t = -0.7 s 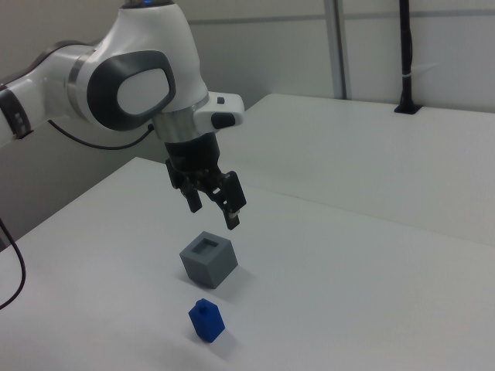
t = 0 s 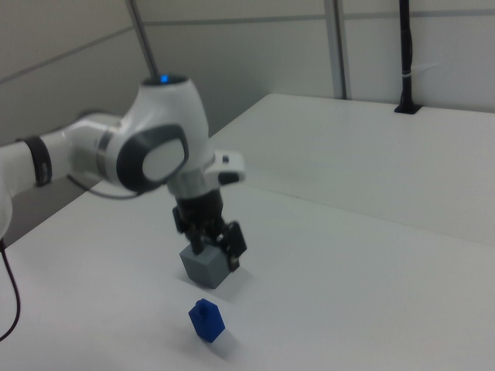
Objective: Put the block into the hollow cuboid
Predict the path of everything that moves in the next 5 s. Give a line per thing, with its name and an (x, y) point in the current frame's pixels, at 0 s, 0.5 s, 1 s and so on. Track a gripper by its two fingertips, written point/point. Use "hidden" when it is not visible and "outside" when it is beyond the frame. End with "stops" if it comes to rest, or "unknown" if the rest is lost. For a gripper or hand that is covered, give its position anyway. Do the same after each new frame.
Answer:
blue block: (207, 321) (207, 321) (207, 321) (207, 320) (209, 318) (206, 282) (202, 247) (200, 233) (198, 236) (196, 239) (197, 241)
gripper: (234, 268)/(201, 254) (218, 311)/(190, 294) (211, 318)/(185, 301) (214, 323)/(192, 310) (215, 318)/(201, 310) (221, 259)/(206, 252) (215, 237)/(200, 231) (209, 234)/(195, 229) (209, 238)/(197, 231) (201, 239)/(189, 232) (203, 235)/(190, 229)

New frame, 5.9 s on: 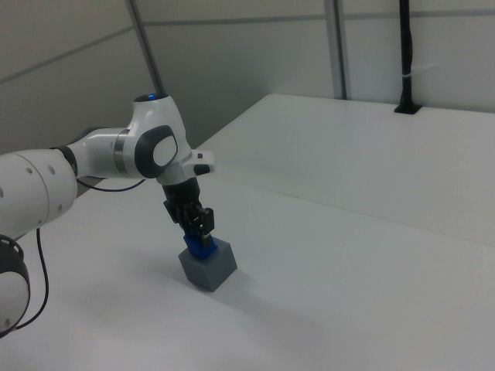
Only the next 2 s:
gripper: (206, 244)/(193, 239) (214, 240)/(191, 232) (234, 222)/(206, 212) (227, 230)/(197, 215) (228, 235)/(197, 217)

